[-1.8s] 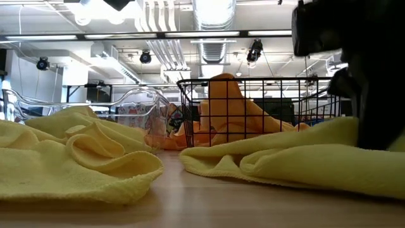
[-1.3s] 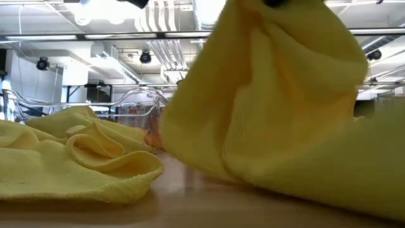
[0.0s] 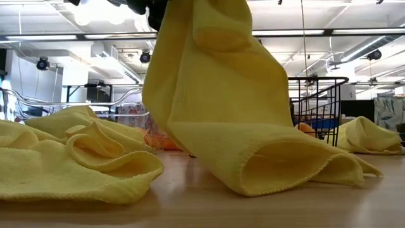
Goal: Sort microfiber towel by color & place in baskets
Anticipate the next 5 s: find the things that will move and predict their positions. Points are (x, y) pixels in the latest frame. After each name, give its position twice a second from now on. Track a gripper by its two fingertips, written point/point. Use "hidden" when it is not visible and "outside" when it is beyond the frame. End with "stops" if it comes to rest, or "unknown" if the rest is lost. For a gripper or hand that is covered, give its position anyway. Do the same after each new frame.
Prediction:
yellow microfiber towel: (237, 113) (242, 113) (184, 77) (143, 54) (122, 49) (121, 61) (119, 71) (116, 79) (117, 88) (114, 100) (112, 108)
robot's left gripper: (203, 6)/outside (201, 1)/(201, 1) outside outside outside (119, 0)/(119, 0) outside (121, 15)/(121, 15) (135, 45)/(135, 45) (125, 70)/(125, 70) (127, 86)/(127, 86)

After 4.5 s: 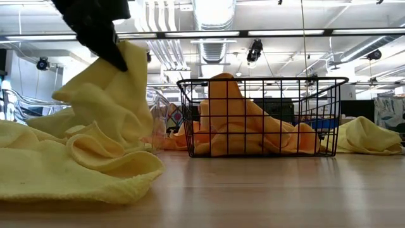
yellow microfiber towel: (114, 100) (112, 108) (111, 114) (113, 118) (115, 119) (114, 120) (111, 123) stops
robot's left gripper: (125, 70)/(125, 70) (127, 86)/(127, 86) (131, 102)/(131, 102) (136, 102)/(135, 102) (124, 87)/(120, 86) (125, 96)/(125, 96) (120, 117)/(120, 117) (124, 110)/(124, 110) (132, 75)/(132, 75) (139, 9)/(139, 9) outside
robot's right gripper: outside outside outside outside outside outside outside outside outside/(265, 1) (319, 35)/(330, 39) (359, 72)/(378, 72)

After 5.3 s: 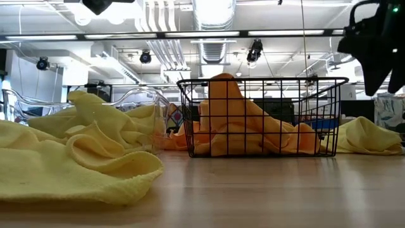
yellow microfiber towel: (362, 137) (362, 137) (362, 137) (362, 137) (362, 138) (354, 125) (323, 84) (277, 39) (212, 20) (177, 29) (149, 43)
robot's left gripper: outside outside outside outside outside outside outside outside (105, 11)/(105, 11) (107, 3)/(107, 2) (106, 10)/(106, 10)
robot's right gripper: (373, 94)/(394, 91) (393, 95)/(393, 93) (369, 107)/(365, 99) (373, 114)/(370, 109) (367, 132)/(368, 126) (360, 107)/(361, 107) (309, 27)/(309, 27) outside outside outside outside

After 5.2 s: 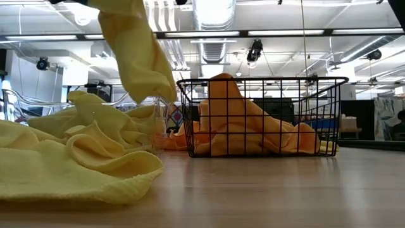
yellow microfiber towel: (138, 48) (129, 46) (103, 46) (99, 51) (96, 55) (97, 62) (99, 68) (100, 73) (100, 87) (95, 100) (92, 103)
robot's left gripper: (104, 9)/(104, 9) (104, 2)/(104, 2) outside (104, 2)/(104, 2) (90, 4)/(90, 4) (47, 26)/(45, 24) (84, 8)/(83, 5) (99, 42)/(98, 41) (81, 82)/(80, 82) (69, 76)/(69, 75) (101, 65)/(101, 64)
robot's right gripper: outside outside outside (141, 16)/(141, 16) (141, 28)/(141, 28) (150, 23)/(150, 23) (142, 22)/(142, 22) (135, 29)/(135, 29) (139, 32)/(142, 35) (170, 31)/(174, 39) outside

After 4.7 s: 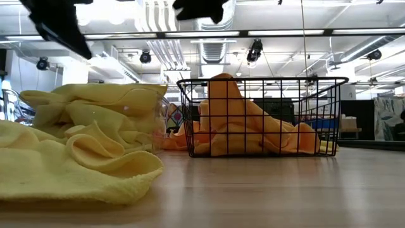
yellow microfiber towel: (92, 103) (92, 103) (85, 109) (85, 108) (85, 108) (85, 110) (85, 110) (84, 111) stops
robot's left gripper: (90, 57)/(90, 56) (102, 83)/(103, 82) (82, 113)/(83, 113) (80, 114)/(80, 113) (96, 70)/(96, 69) (108, 77)/(109, 77) (110, 87)/(111, 87) (96, 91)/(97, 90) (89, 108)/(89, 108) (85, 122)/(86, 122) (94, 114)/(95, 114)
robot's right gripper: (176, 9)/(179, 19) outside outside outside outside outside outside/(202, 3) outside/(202, 3) outside/(201, 2) outside/(200, 1) (199, 0)/(200, 7)

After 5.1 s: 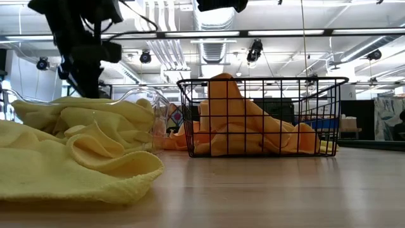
orange microfiber towel: (247, 124) (247, 124) (247, 124) (247, 124) (247, 124) (247, 124) (247, 124) (247, 124) (252, 120) (258, 117) (256, 124)
robot's left gripper: (96, 107)/(97, 107) (114, 68)/(115, 67) (104, 3)/outside outside outside outside (116, 4)/(114, 2) (129, 12)/(128, 10) (131, 12)/(130, 11) (131, 13)/(130, 11) (140, 5)/(139, 3)
robot's right gripper: (200, 3)/(201, 10) (205, 12)/(207, 19) outside outside outside/(380, 22) (281, 3)/(285, 8) (224, 48)/(226, 49) (213, 94)/(219, 96) (205, 127)/(216, 127) (204, 123)/(215, 124) (212, 91)/(222, 94)

